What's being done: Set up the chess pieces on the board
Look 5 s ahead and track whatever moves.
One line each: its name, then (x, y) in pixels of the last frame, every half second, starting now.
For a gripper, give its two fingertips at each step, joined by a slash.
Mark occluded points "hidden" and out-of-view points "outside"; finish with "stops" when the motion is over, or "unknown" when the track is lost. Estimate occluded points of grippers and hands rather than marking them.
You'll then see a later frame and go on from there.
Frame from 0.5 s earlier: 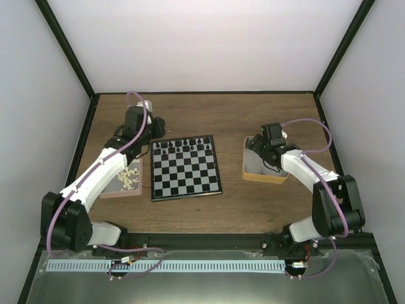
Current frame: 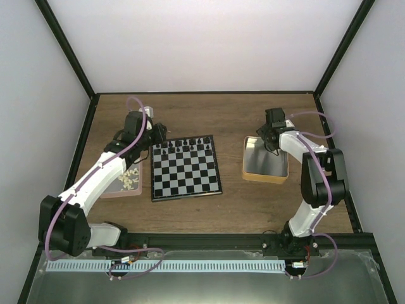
yellow metal tin: (265, 160) (265, 161) (265, 161) (261, 166) (257, 170) stops
left gripper: (162, 137)/(165, 141) (162, 140)/(165, 142) (162, 142)/(165, 144) (163, 143)/(166, 145) (164, 142)/(167, 144) (164, 142)/(167, 144) (163, 143)/(166, 144) (162, 143)/(165, 145) (162, 143)/(165, 145) (159, 142)/(162, 143) (144, 128)/(147, 132)
right gripper: (257, 135)/(260, 132) (253, 138)/(256, 135) (249, 142)/(252, 138) (244, 150)/(246, 146) (241, 157)/(242, 151) (246, 163)/(248, 158) (258, 169)/(262, 165) (270, 174)/(275, 172) (273, 175)/(278, 174) (260, 164)/(265, 162) (224, 158)/(227, 154)

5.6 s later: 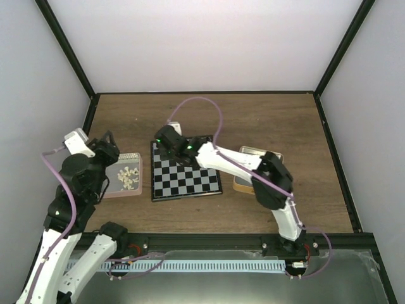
left gripper: (106, 132)/(111, 132) (87, 132)/(92, 133) (85, 131)/(90, 132) (111, 130)/(115, 132) (148, 156)/(150, 160) (158, 162)/(160, 164) (158, 161)/(162, 161) (155, 162)/(159, 162) (154, 162)/(158, 162) (155, 152)/(158, 154) (127, 144)/(141, 142)
right gripper: (159, 158)/(163, 155) (143, 165)/(147, 163) (150, 163)/(154, 161) (154, 159)/(157, 157) (182, 164)/(184, 160) (193, 172)/(194, 167) (195, 172)/(197, 167) (197, 171)/(198, 166) (199, 171)/(200, 166) (216, 168)/(218, 160) (248, 170)/(249, 153)

